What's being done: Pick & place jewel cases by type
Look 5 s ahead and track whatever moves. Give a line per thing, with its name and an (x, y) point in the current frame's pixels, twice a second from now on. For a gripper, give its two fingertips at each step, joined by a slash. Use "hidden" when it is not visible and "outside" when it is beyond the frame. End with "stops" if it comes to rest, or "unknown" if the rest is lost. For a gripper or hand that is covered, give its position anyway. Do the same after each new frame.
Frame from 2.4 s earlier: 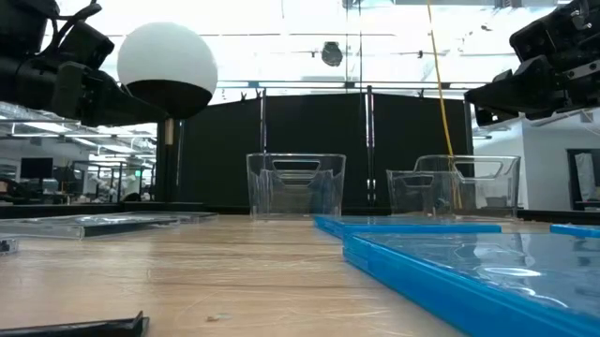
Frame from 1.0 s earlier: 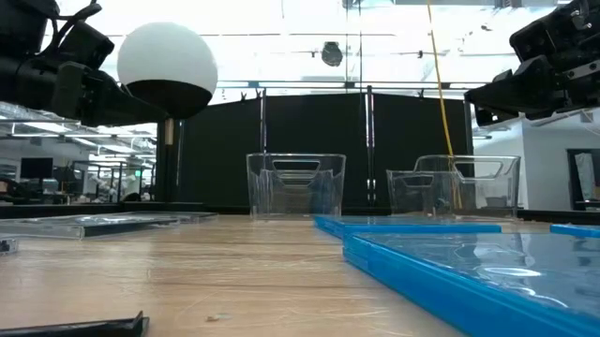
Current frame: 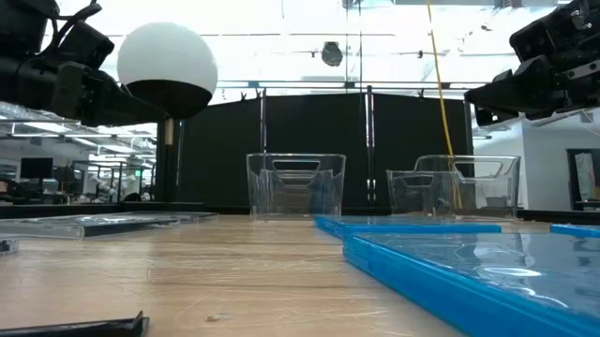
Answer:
translucent blue disc case: (401, 225) (401, 225) (401, 225) (401, 225) (401, 225) (401, 225) (401, 225) (401, 225) (401, 225) (397, 225) (388, 224)
left gripper: (167, 116)/(170, 115) (167, 116)/(170, 115) (167, 106)/(170, 108) (168, 95)/(171, 99) (168, 87)/(172, 95) (182, 87)/(187, 97) (221, 93)/(225, 99) (249, 138)/(253, 141) (277, 184)/(281, 183) (299, 220)/(304, 217) (300, 224)/(305, 221)
right gripper: (465, 95)/(468, 97) (465, 95)/(468, 97) (465, 95)/(468, 97) (465, 94)/(467, 95) (463, 78)/(466, 81) (462, 58)/(465, 60) (462, 51)/(465, 54) (467, 111)/(466, 112) (472, 171)/(467, 171) (472, 222)/(458, 219) (461, 219)/(434, 210)

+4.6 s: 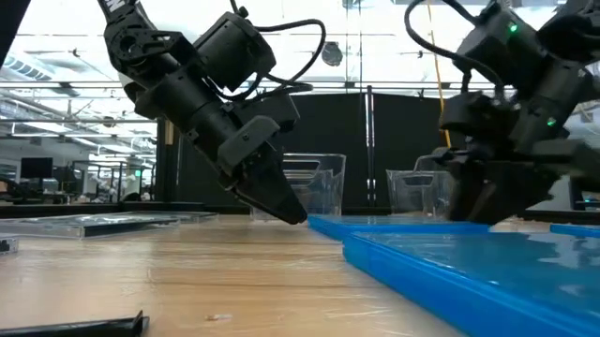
translucent blue disc case: (394, 225) (387, 224) (381, 223) (427, 226) (459, 228) (459, 228) (448, 229) (455, 229) (473, 229) (472, 229) (471, 220)
translucent blue disc case: (497, 276) (497, 276) (497, 276) (513, 278) (525, 280) stops
left gripper: (299, 220)/(305, 217) (300, 224)/(305, 221) (302, 228)/(306, 225) (311, 224)/(315, 221) (319, 218)/(325, 215) (326, 211)/(332, 207) (335, 215)/(341, 211) (358, 226)/(363, 222) (370, 227)/(375, 223) (366, 228)/(372, 223) (364, 228)/(369, 224)
right gripper: (469, 224)/(451, 220) (460, 219)/(432, 208) (452, 214)/(413, 196) (413, 174)/(386, 155) (415, 160)/(391, 144) (498, 203)/(456, 193) (531, 227)/(483, 213) (496, 203)/(464, 190) (519, 207)/(493, 201) (531, 227)/(507, 220) (503, 210)/(481, 204)

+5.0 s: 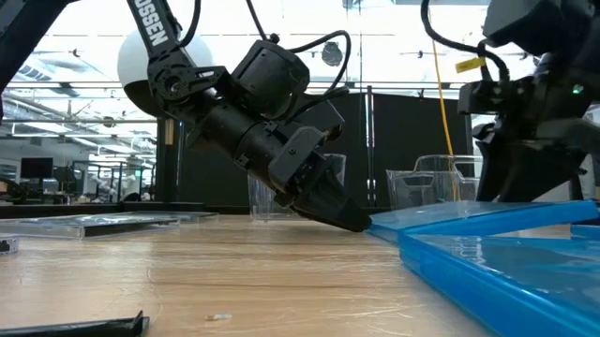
translucent blue disc case: (471, 219) (471, 218) (465, 199) (454, 157) (453, 154) (439, 149) (436, 154) (426, 154) (420, 147) (414, 150) (409, 155)
left gripper: (364, 228)/(369, 224) (364, 228)/(369, 224) (367, 228)/(373, 224) (374, 228)/(381, 224) (373, 228)/(379, 224) (367, 214)/(372, 209) (364, 155)/(368, 151) (362, 154)/(367, 149) (361, 157)/(365, 152) (351, 135)/(355, 131) (339, 108)/(343, 104)
right gripper: (502, 208)/(480, 202) (503, 207)/(481, 201) (493, 183)/(472, 174) (469, 131)/(448, 116) (465, 127)/(437, 112) (445, 115)/(419, 103) (448, 109)/(411, 104) (434, 120)/(398, 110) (396, 104)/(381, 99) (398, 102)/(376, 95) (411, 105)/(375, 95)

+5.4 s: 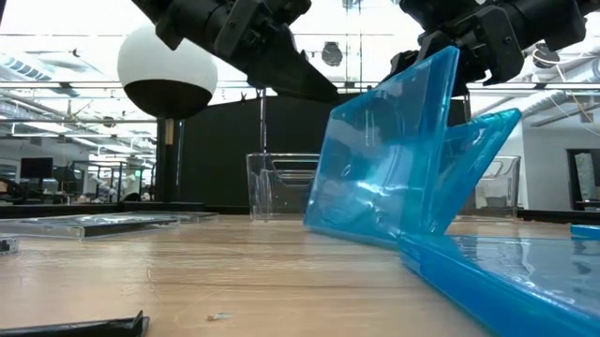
translucent blue disc case: (408, 155) (407, 154) (407, 154) (407, 155) (407, 155) (405, 157) (397, 162) (391, 163) (391, 140) (381, 74) (382, 58)
left gripper: (334, 101)/(337, 96) (330, 100)/(338, 97) (320, 90)/(332, 83) (314, 84)/(330, 77) (310, 81)/(332, 80) (324, 91)/(343, 90) (323, 121)/(337, 113) (316, 130)/(324, 121) (307, 109)/(312, 105) (310, 50)/(315, 47) (317, 40)/(322, 37)
right gripper: (410, 103)/(374, 94) (410, 103)/(374, 94) (410, 103)/(374, 94) (410, 103)/(374, 94) (410, 103)/(374, 94) (408, 105)/(373, 95) (397, 102)/(371, 95) (378, 96)/(368, 94) (384, 73)/(378, 70) (413, 52)/(409, 50) (427, 48)/(423, 46)

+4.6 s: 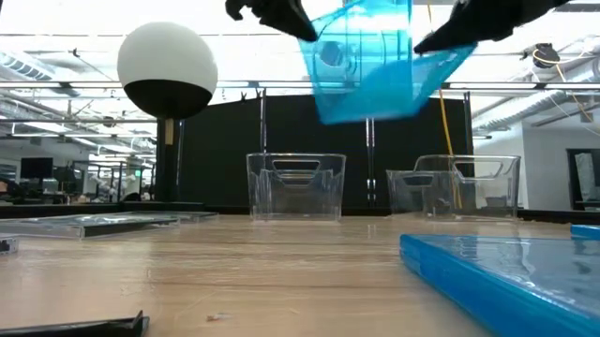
translucent blue disc case: (381, 62) (382, 57) (374, 54) (373, 50) (372, 32) (369, 16) (363, 19) (357, 21) (354, 32) (371, 69) (417, 105)
left gripper: (311, 39)/(317, 36) (318, 40)/(324, 37) (317, 45)/(322, 42) (317, 41)/(322, 38) (311, 20)/(317, 18) (306, 2)/(312, 1) (305, 8)/(311, 6) (305, 14)/(311, 11) (305, 19)/(310, 15) outside outside
right gripper: (417, 51)/(414, 49) (430, 48)/(425, 46) (443, 30)/(436, 23) (452, 54)/(443, 48) (440, 44)/(431, 53) (423, 24)/(417, 49) (407, 19)/(405, 36) (391, 14)/(393, 23) (378, 18)/(383, 21) (386, 57)/(390, 58) (422, 93)/(426, 91)

